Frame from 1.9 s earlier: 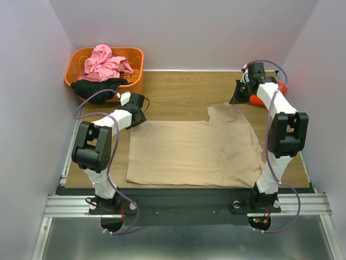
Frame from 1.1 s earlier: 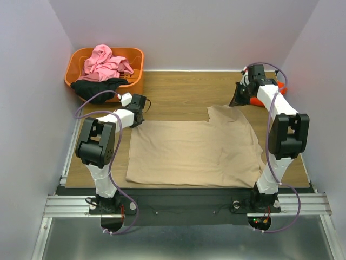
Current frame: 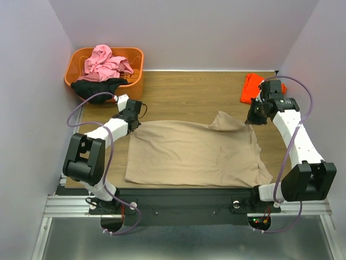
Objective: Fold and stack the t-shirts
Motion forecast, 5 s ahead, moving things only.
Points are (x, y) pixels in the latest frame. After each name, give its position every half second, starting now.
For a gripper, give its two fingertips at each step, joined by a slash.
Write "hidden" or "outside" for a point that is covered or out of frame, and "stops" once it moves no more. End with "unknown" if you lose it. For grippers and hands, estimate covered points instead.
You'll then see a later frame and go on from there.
beige t-shirt: (197, 153) (197, 156) (198, 159) (198, 161) (198, 162) (198, 163) (198, 163) (195, 151) (195, 140) stops
robot's left gripper: (130, 125)/(131, 125) (131, 128)/(132, 128) (131, 129)/(131, 128) (128, 136)/(129, 136) (120, 145)/(133, 137) (132, 139)/(148, 133) (144, 141)/(159, 136) (143, 128)/(158, 123) (138, 121)/(154, 117) (137, 117)/(153, 112) (137, 124)/(153, 118)
robot's right gripper: (246, 122)/(246, 122) (252, 133)/(252, 133) (258, 141)/(258, 141) (259, 141)/(259, 141) (257, 142)/(273, 147) (246, 145)/(257, 150) (237, 147)/(245, 150) (233, 136)/(240, 139) (230, 117)/(240, 122) (243, 115)/(249, 119) (241, 127)/(245, 129)

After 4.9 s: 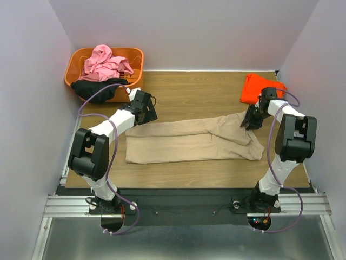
robot's left gripper: (137, 123)/(152, 118) (138, 132)/(153, 127) (139, 131)/(154, 126) (130, 127)/(142, 121) (126, 132)/(138, 127) (127, 132)/(137, 127) (126, 132)/(136, 127) (126, 131)/(136, 126) (125, 130)/(135, 125) (125, 129)/(135, 124) (125, 126)/(135, 122)
robot's right gripper: (240, 126)/(246, 129) (244, 127)/(244, 127) (249, 126)/(252, 127) (247, 122)/(251, 125) (247, 121)/(252, 124) (244, 119)/(249, 122) (226, 115)/(232, 117) (219, 121)/(224, 122) (220, 125)/(220, 125) (219, 131)/(219, 131) (220, 140)/(221, 140)

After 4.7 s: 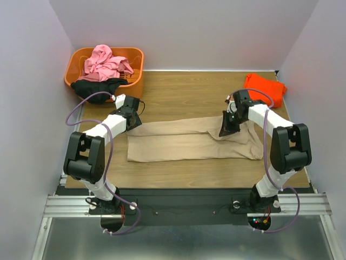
robot's left gripper: (125, 128)/(135, 124) (126, 124)/(136, 120) (135, 117)/(146, 113) (146, 115)/(157, 112) (149, 116)/(160, 113) (149, 121)/(159, 118) (147, 122)/(158, 119) (145, 125)/(156, 121) (145, 126)/(156, 122) (144, 130)/(154, 127) (145, 134)/(156, 130)
robot's right gripper: (219, 136)/(219, 136) (219, 146)/(225, 147) (218, 127)/(226, 128) (224, 149)/(233, 151) (215, 122)/(223, 124) (187, 128)/(194, 128) (180, 131)/(187, 131) (175, 137)/(181, 136) (170, 142)/(176, 141) (171, 141)/(178, 139) (212, 117)/(221, 119)

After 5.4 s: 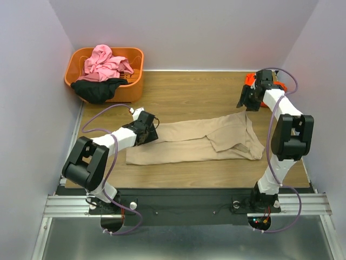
beige t-shirt: (196, 140) (196, 140) (196, 140) (196, 140) (196, 139) (196, 139) (197, 139) (196, 139) (196, 137) (195, 133) (191, 131)
robot's left gripper: (145, 140)/(155, 137) (146, 134)/(156, 131) (143, 133)/(153, 129) (143, 132)/(153, 128) (142, 131)/(153, 127) (142, 132)/(151, 127) (141, 132)/(151, 128) (142, 125)/(156, 121) (149, 133)/(163, 130) (151, 138)/(166, 135) (155, 152)/(171, 149)
robot's right gripper: (237, 106)/(246, 109) (240, 110)/(249, 114) (242, 110)/(247, 112) (243, 113)/(245, 114) (243, 114)/(244, 114) (253, 118)/(253, 118) (251, 114)/(256, 117) (240, 114)/(247, 118) (229, 126)/(236, 129) (221, 110)/(228, 113) (208, 93)/(214, 96)

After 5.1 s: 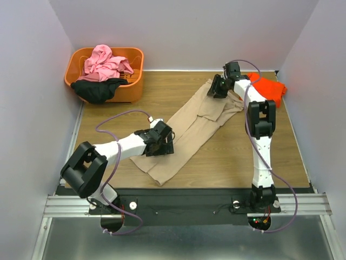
beige t-shirt: (191, 131) (189, 138) (189, 140) (188, 136) (189, 134) (190, 132) (189, 129) (189, 127) (190, 125) stops
robot's left gripper: (155, 153)/(171, 151) (158, 143)/(175, 143) (157, 149)/(173, 150) (154, 149)/(170, 149) (153, 154)/(169, 155) (159, 154)/(174, 155) (171, 155)/(185, 156) (188, 148)/(202, 148) (180, 131)/(196, 132) (175, 142)/(190, 145) (179, 146)/(193, 150)
robot's right gripper: (207, 94)/(213, 96) (212, 107)/(219, 109) (209, 101)/(216, 103) (204, 80)/(210, 83) (211, 102)/(219, 104) (213, 110)/(221, 112) (202, 94)/(209, 96) (193, 86)/(200, 89) (196, 79)/(206, 82) (198, 104)/(209, 107) (197, 109)/(207, 111)

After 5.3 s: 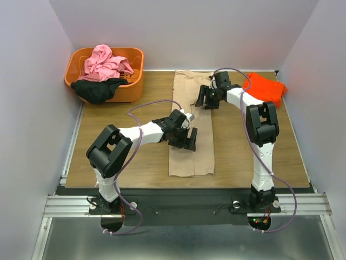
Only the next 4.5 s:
robot's left gripper: (182, 147)/(196, 150) (180, 146)/(195, 149) (164, 143)/(181, 143) (159, 167)/(175, 166) (157, 171)/(173, 170) (156, 173)/(172, 172) (158, 171)/(170, 171) (164, 170)/(170, 170) (169, 173)/(169, 173) (174, 165)/(174, 165)
robot's right gripper: (196, 106)/(206, 108) (198, 109)/(208, 110) (204, 124)/(216, 126) (205, 168)/(213, 170) (209, 173)/(215, 175) (210, 174)/(215, 176) (209, 174)/(210, 174) (209, 174)/(210, 174) (209, 174)/(210, 174) (207, 165)/(208, 165)

